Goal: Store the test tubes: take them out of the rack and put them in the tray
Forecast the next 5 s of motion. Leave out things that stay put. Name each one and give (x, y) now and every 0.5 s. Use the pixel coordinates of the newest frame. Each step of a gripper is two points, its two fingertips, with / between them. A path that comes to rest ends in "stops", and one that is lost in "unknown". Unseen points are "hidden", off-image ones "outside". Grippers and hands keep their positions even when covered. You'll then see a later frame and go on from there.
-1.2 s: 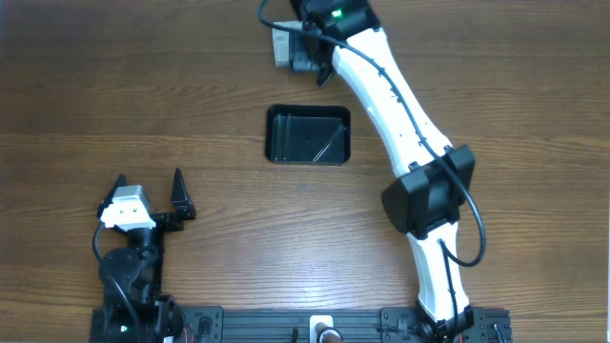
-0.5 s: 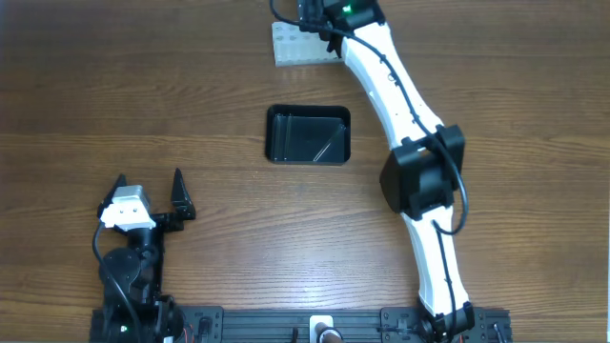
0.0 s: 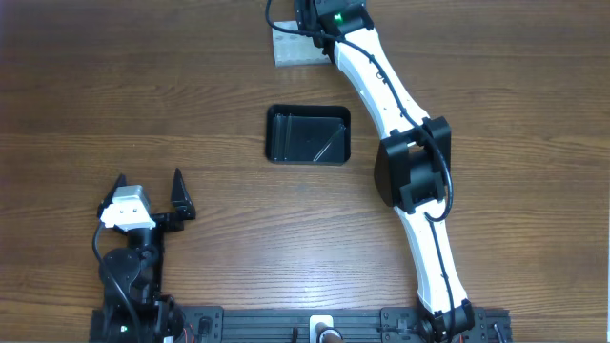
clear test tube: hidden hidden hidden hidden hidden hidden (337, 92) (329, 116) (317, 130) (313, 138) (313, 141)
robot's right gripper: (313, 12)/(352, 5) (319, 18)/(344, 14) (328, 17)/(337, 15) (332, 12)/(335, 11) outside (352, 7)/(356, 7) (339, 70)/(343, 71) (330, 97)/(334, 98) (318, 112)/(321, 113) (315, 121)/(319, 121) (312, 124)/(319, 125)

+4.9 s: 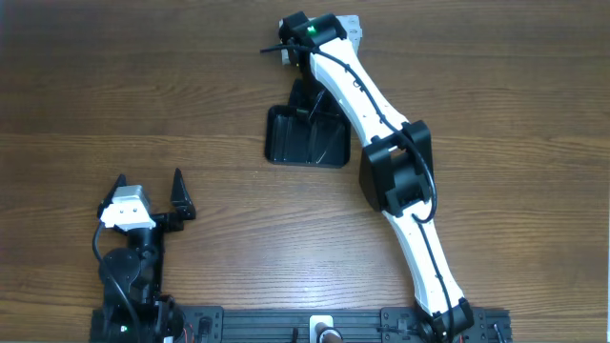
robot's right gripper: (314, 124)/(318, 125) (306, 121)/(322, 125) (289, 92)/(334, 94) (351, 72)/(410, 62) (417, 161)/(480, 155) (402, 118)/(459, 104) (411, 145)/(464, 138) (409, 185)/(458, 178) (416, 177)/(469, 172) stops

